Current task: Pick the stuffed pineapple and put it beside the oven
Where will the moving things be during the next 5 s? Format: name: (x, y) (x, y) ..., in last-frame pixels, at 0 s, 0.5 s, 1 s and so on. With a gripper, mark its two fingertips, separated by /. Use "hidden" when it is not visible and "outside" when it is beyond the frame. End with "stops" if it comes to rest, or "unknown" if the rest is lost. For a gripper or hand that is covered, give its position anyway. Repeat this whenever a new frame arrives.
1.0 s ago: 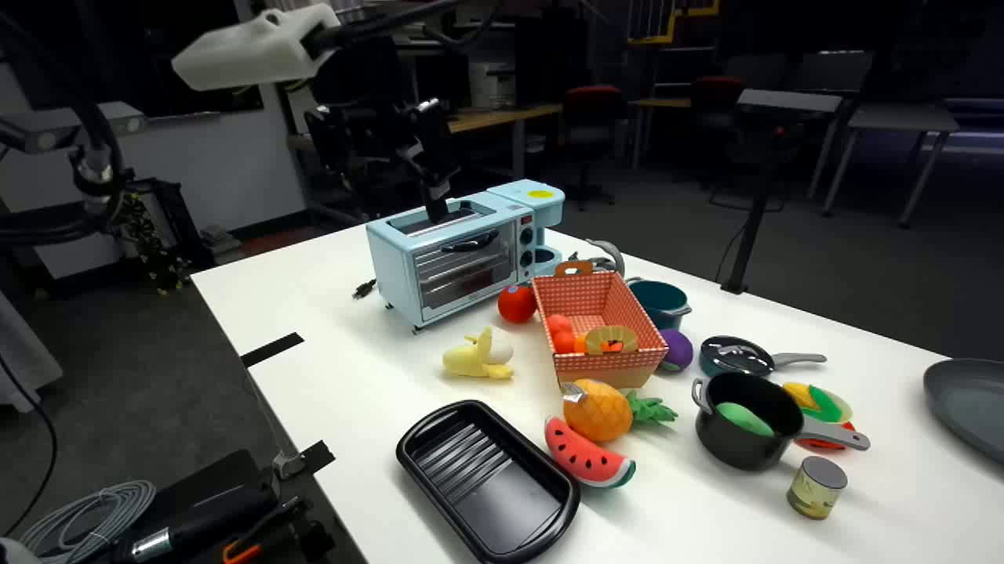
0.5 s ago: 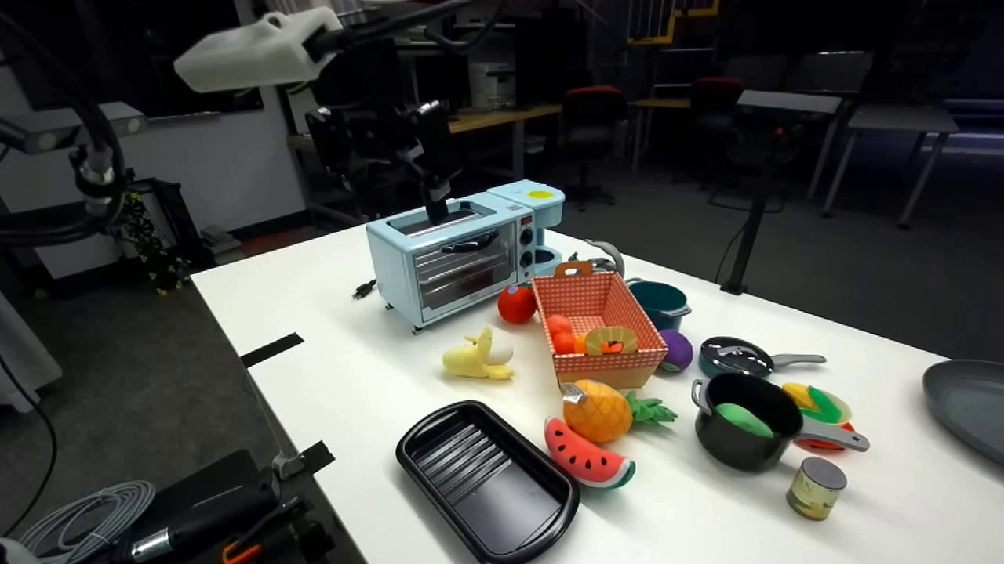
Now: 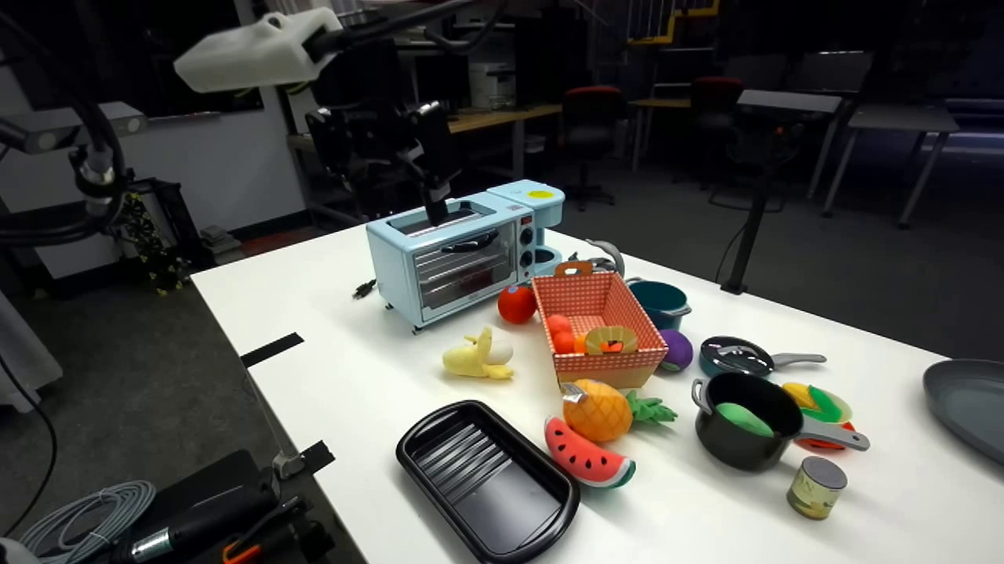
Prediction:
gripper: (441, 220)/(377, 211) (465, 233)/(405, 220) (514, 280)/(459, 263) (526, 307)/(479, 289) (574, 344)/(529, 320) (603, 382)/(559, 353) (606, 377)/(561, 349) (603, 403)/(562, 369) (629, 416)/(589, 382) (630, 392)/(606, 374) (619, 385)/(614, 381)

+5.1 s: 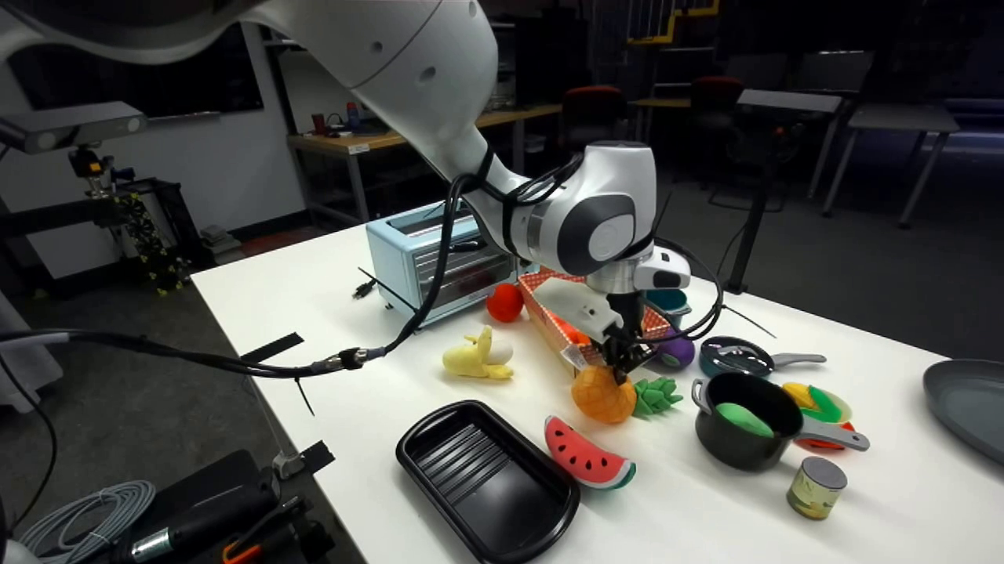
stuffed pineapple: (617, 395) (622, 351) (620, 292) (566, 267) (515, 282) (499, 301) (503, 309) stops
gripper: (619, 383)/(614, 380) (623, 340)/(620, 338) (625, 277)/(621, 275) (567, 250)/(563, 249) (504, 264)/(500, 264) (500, 298)/(496, 298) (511, 304)/(487, 303) (518, 300)/(476, 300) (512, 299)/(489, 300) (509, 293)/(505, 293) (512, 292)/(502, 292)

